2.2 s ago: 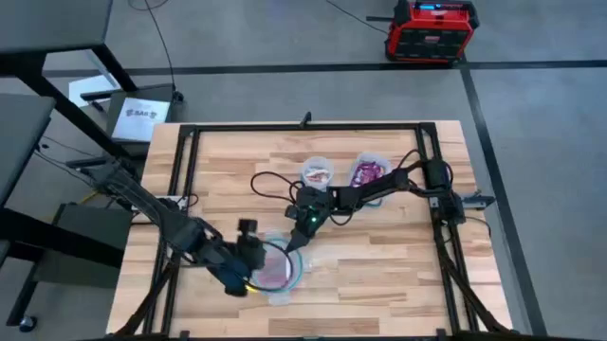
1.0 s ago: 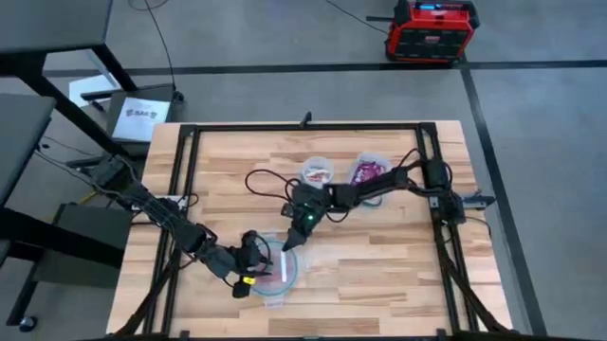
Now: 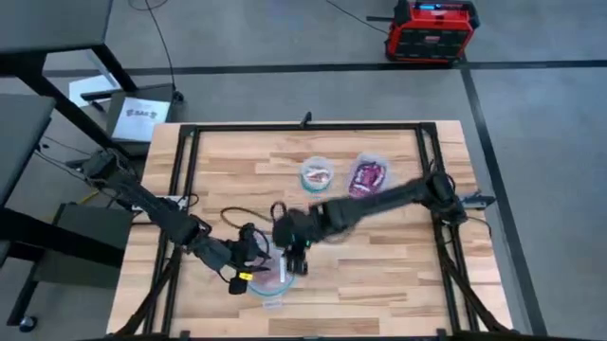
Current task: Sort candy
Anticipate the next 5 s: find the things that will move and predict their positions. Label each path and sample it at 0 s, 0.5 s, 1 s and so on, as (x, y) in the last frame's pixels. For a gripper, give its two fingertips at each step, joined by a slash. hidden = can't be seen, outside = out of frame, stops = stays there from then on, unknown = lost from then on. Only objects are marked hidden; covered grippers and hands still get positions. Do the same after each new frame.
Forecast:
large round lid with teal rim: (268, 270) (268, 271) (268, 270) (269, 270) (271, 290) (275, 284) (281, 276) (282, 273) (271, 269) stops
large round container of pink candy: (269, 270) (269, 271) (269, 271) (270, 271) (271, 289) (275, 283) (281, 277) (282, 274) (272, 270) stops
left gripper: (270, 257)/(270, 269) (241, 256)/(241, 266) (238, 259)/(237, 269) (249, 257)/(248, 268) (258, 253)/(256, 265) (260, 252)/(258, 265) (251, 259)/(250, 268) (267, 277)/(267, 287) (267, 248)/(268, 260) (250, 254)/(250, 266) (237, 260)/(237, 271)
right gripper: (283, 254)/(285, 257) (247, 264)/(248, 275) (250, 268)/(251, 271) (251, 266)/(252, 269) (253, 272)/(254, 275) (255, 269)/(256, 272) (270, 278)/(272, 280) (287, 271)/(288, 274) (283, 273)/(284, 276) (264, 272)/(265, 275) (250, 271)/(251, 273)

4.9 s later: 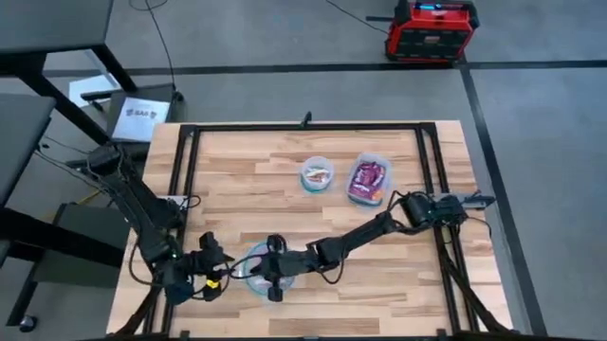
large round lid with teal rim: (269, 269) (273, 269) (278, 268) (271, 289) (272, 281) (273, 272) (273, 264) (273, 263) (275, 259) (277, 256) (280, 255)
large round container of pink candy: (270, 270) (273, 270) (278, 269) (272, 288) (273, 280) (273, 273) (273, 265) (273, 264) (275, 260) (277, 258) (280, 257)
left gripper: (235, 260)/(235, 271) (243, 262)/(243, 274) (257, 259)/(257, 269) (268, 254)/(267, 265) (268, 257)/(267, 269) (268, 261)/(267, 272) (267, 264)/(267, 276) (259, 250)/(260, 261) (257, 262)/(256, 274) (256, 258)/(255, 270) (255, 248)/(255, 260)
right gripper: (249, 271)/(250, 274) (253, 269)/(254, 272) (256, 265)/(257, 268) (253, 267)/(254, 270) (263, 264)/(264, 267) (273, 261)/(274, 265) (284, 259)/(285, 262) (285, 265)/(286, 269) (282, 255)/(283, 259) (274, 253)/(274, 256) (264, 253)/(263, 256)

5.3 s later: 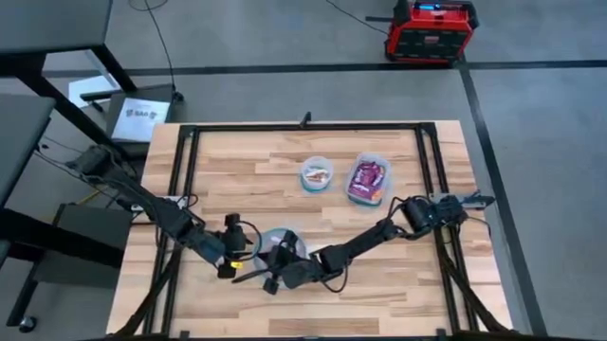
left gripper: (254, 242)/(255, 254) (257, 248)/(256, 259) (254, 245)/(255, 256) (258, 246)/(258, 257) (270, 254)/(267, 265) (258, 241)/(258, 252) (258, 242)/(257, 254) (258, 244)/(257, 255) (257, 244)/(256, 255) (261, 249)/(260, 260) (261, 250)/(260, 260)
right gripper: (258, 254)/(257, 257) (259, 256)/(258, 259) (270, 261)/(269, 264) (288, 263)/(288, 266) (296, 244)/(296, 249) (281, 258)/(280, 260) (268, 247)/(267, 250) (263, 249)/(262, 252) (262, 251)/(261, 254) stops

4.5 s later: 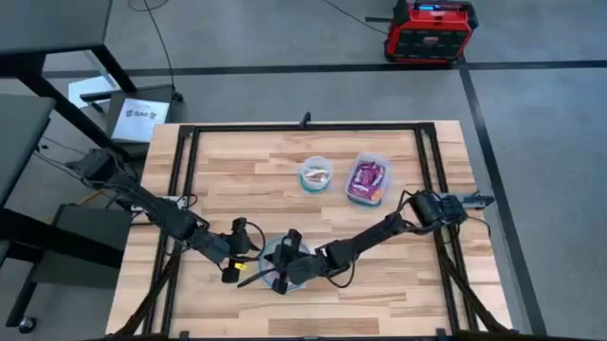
large round lid with teal rim: (284, 262) (284, 263) (284, 263) (284, 263) (286, 264) (286, 252) (278, 208) (274, 181) stops
large round container of pink candy: (284, 263) (284, 264) (284, 264) (284, 264) (286, 265) (286, 254) (278, 210) (274, 183) stops
left gripper: (261, 249)/(260, 260) (261, 250)/(260, 260) (261, 250)/(260, 261) (261, 251)/(260, 262) (251, 249)/(251, 259) (250, 249)/(250, 259) (248, 243)/(248, 253) (247, 230)/(248, 239) (248, 224)/(248, 233) stops
right gripper: (265, 255)/(264, 258) (264, 255)/(263, 258) (263, 255)/(262, 258) (263, 256)/(262, 259) (287, 255)/(282, 269) (288, 246)/(283, 261) (274, 204)/(272, 216) (283, 168)/(286, 178) (309, 164)/(315, 174) (308, 176)/(312, 187) (308, 194)/(312, 202)

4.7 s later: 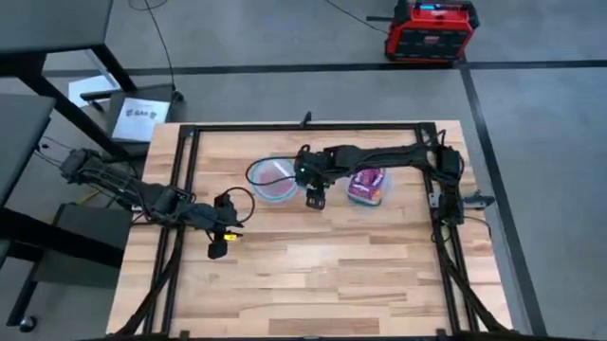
small round lid with teal rim: hidden hidden (316, 179) (316, 179) (316, 179) (316, 179) (316, 179) (317, 177) (318, 173) (320, 169) (319, 206)
right gripper: (306, 178)/(310, 189) (309, 204)/(313, 211) (311, 226)/(315, 230) (309, 230)/(315, 236) (307, 219)/(311, 227) (306, 193)/(304, 203) (310, 190)/(308, 200) (312, 188)/(311, 196) (315, 184)/(314, 190) (317, 179)/(316, 184) (325, 210)/(324, 214)

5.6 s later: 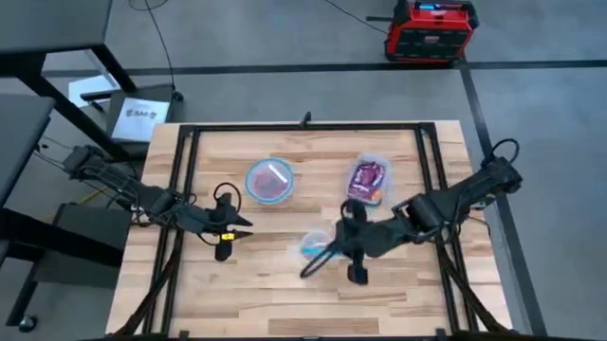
small round container of candy: (319, 248) (319, 248) (319, 245) (320, 235) (322, 224) (324, 220) stops
small round lid with teal rim: (318, 251) (315, 259) (318, 246) (319, 237) (319, 227) (325, 219) (327, 213) stops
left gripper: (253, 224)/(253, 234) (252, 227)/(252, 236) (251, 228)/(251, 237) (251, 230)/(251, 238) (250, 231)/(250, 239) (250, 231)/(250, 240) (250, 231)/(250, 240) (253, 230)/(253, 239) (256, 229)/(256, 237) (284, 231)/(285, 241) (306, 229)/(308, 239)
right gripper: (334, 246)/(334, 250) (322, 248)/(322, 252) (321, 234)/(322, 237) (321, 225)/(323, 228) (321, 217)/(323, 220) (324, 206)/(327, 208) (324, 198)/(329, 201) (330, 197)/(337, 201) (342, 198)/(350, 204) stops

